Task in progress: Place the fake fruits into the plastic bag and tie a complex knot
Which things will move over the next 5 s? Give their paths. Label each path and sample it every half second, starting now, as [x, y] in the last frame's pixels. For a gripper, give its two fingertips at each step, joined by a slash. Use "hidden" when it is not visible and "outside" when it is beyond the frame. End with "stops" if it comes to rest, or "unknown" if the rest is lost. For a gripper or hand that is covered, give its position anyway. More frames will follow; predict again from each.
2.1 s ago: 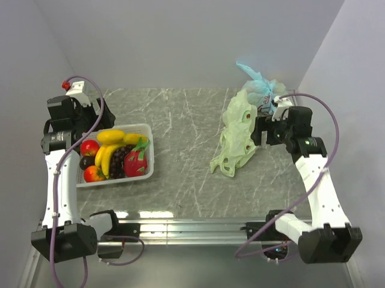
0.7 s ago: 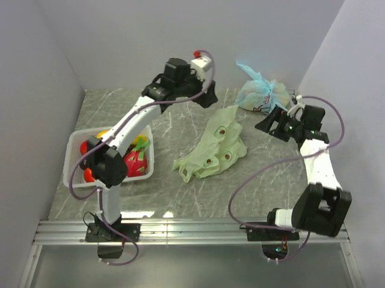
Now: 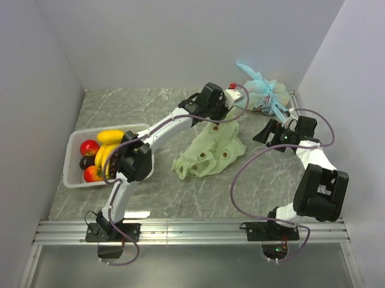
light green plastic bag: [212, 148] [199, 118] [204, 124] [200, 122] [198, 131] [199, 132] [201, 126] [202, 122] [200, 123] [203, 120] [205, 119]
robot's left gripper: [224, 117]/[225, 117] [199, 89]/[199, 89] [204, 98]/[204, 98] [203, 96]/[203, 96] [186, 95]/[186, 95] [183, 93]/[188, 95] [170, 117]/[182, 117] [164, 117]/[177, 114] [169, 123]/[181, 118] [184, 129]/[184, 129] [181, 127]/[181, 127]
robot's right gripper: [254, 138]/[266, 144] [249, 140]/[259, 137] [237, 134]/[249, 122] [227, 138]/[234, 130] [248, 141]/[248, 141] [246, 138]/[246, 138] [243, 115]/[253, 116] [236, 127]/[248, 132] [203, 129]/[217, 132] [216, 130]/[216, 130] [232, 125]/[248, 124]

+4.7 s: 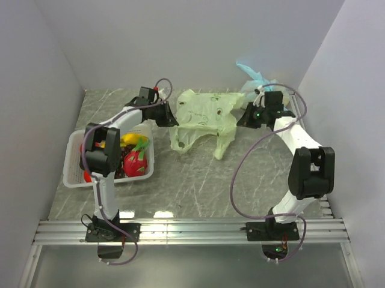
light green plastic bag: [206, 118] [205, 119] [204, 120] [205, 121] [203, 123] [204, 128] [204, 130] [196, 118] [200, 134] [203, 141] [204, 144]
robot's left gripper: [178, 126]/[178, 126] [182, 130]/[182, 130] [184, 133]/[184, 133] [184, 132]/[184, 132] [185, 122]/[185, 122] [187, 126]/[187, 126] [183, 128]/[188, 122] [140, 90]/[151, 84] [160, 114]/[171, 125] [194, 122]/[205, 144] [190, 105]/[190, 105]
robot's right gripper: [237, 124]/[238, 124] [227, 146]/[245, 140] [219, 147]/[237, 140] [231, 132]/[231, 132] [228, 139]/[243, 123] [206, 150]/[217, 131] [215, 139]/[215, 139] [209, 123]/[209, 123] [210, 134]/[210, 134] [210, 135]/[210, 135] [213, 146]/[213, 146]

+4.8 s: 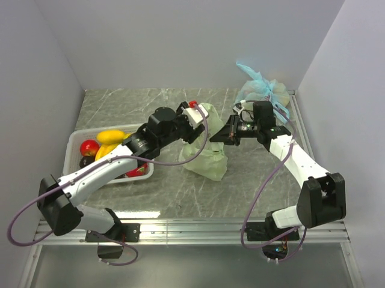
plump yellow mango: [111, 136] [111, 136] [111, 136] [111, 136] [111, 136] [112, 135] [121, 122] [161, 112] [191, 134] [188, 148] [184, 145]
robot's left gripper: [193, 114]/[203, 126] [182, 106]/[182, 106] [171, 100]/[177, 98] [117, 130]/[135, 135] [107, 131]/[122, 141] [105, 132]/[116, 144] [110, 135]/[118, 143] [163, 113]/[168, 126] [204, 125]/[211, 134] [164, 114]/[176, 127] [132, 146]/[149, 152]
robot's right gripper: [210, 140]/[210, 140] [219, 149]/[219, 149] [220, 147]/[220, 147] stops

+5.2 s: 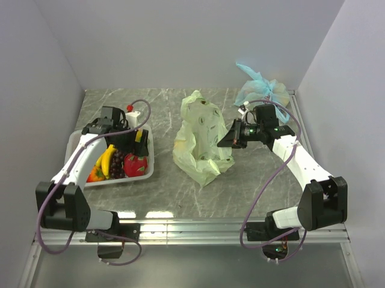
red dragon fruit: [136, 161] [136, 162] [136, 157] [136, 161] [135, 164] [135, 164] [135, 164] [134, 152] [180, 146] [204, 132] [196, 157]
robot's left gripper: [131, 149]/[148, 154] [130, 156]/[146, 161] [133, 152]/[146, 156] [145, 132]/[147, 132] [135, 118]/[149, 128] [133, 150]/[142, 161] [142, 150]/[144, 153] [140, 141]/[140, 141] [185, 132]/[185, 132] [210, 118]/[210, 118] [202, 146]/[202, 146]

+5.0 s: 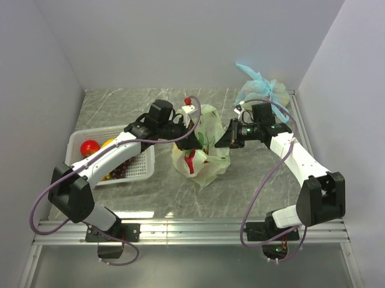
dark purple grape bunch: [122, 161] [122, 161] [122, 161] [122, 161] [122, 161] [122, 161] [122, 161] [122, 161] [130, 147] [162, 108] [194, 114]
robot's left gripper: [202, 146]/[202, 146] [198, 137]/[206, 144] [175, 129]/[186, 137] [186, 143]/[189, 144] [167, 121]/[176, 125] [114, 136]/[128, 141] [118, 153]/[130, 159] [123, 156]/[129, 160] [128, 147]/[129, 148] [155, 100]/[157, 101] [193, 112]/[194, 113]
robot's right gripper: [215, 146]/[215, 146] [214, 148]/[214, 148] [210, 153]/[210, 153] [212, 154]/[212, 154] [215, 154]/[215, 154] [211, 154]/[211, 154] stops

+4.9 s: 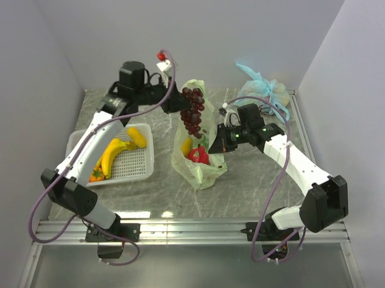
dark purple grape bunch: [192, 111] [200, 121] [200, 132] [200, 139] [200, 139] [200, 139] [200, 139] [200, 139] [200, 138] hidden hidden
yellow banana bunch: [111, 154] [111, 154] [111, 154] [111, 154] [111, 155] [113, 146] [149, 117] [182, 122] [200, 137] stops
small oblong yellow fruit: [137, 137] [137, 137] [137, 137] [137, 137] [135, 139] [137, 138] [137, 149] [136, 156] stops
robot's left gripper: [190, 103]/[191, 105] [196, 114]/[200, 119] [142, 105]/[153, 115] [100, 152]/[115, 157] [100, 155]/[114, 161] [104, 150]/[115, 155] [122, 105]/[133, 111] [194, 104]/[194, 104] [188, 115]/[196, 118] [173, 136]/[177, 152] [182, 135]/[183, 151]

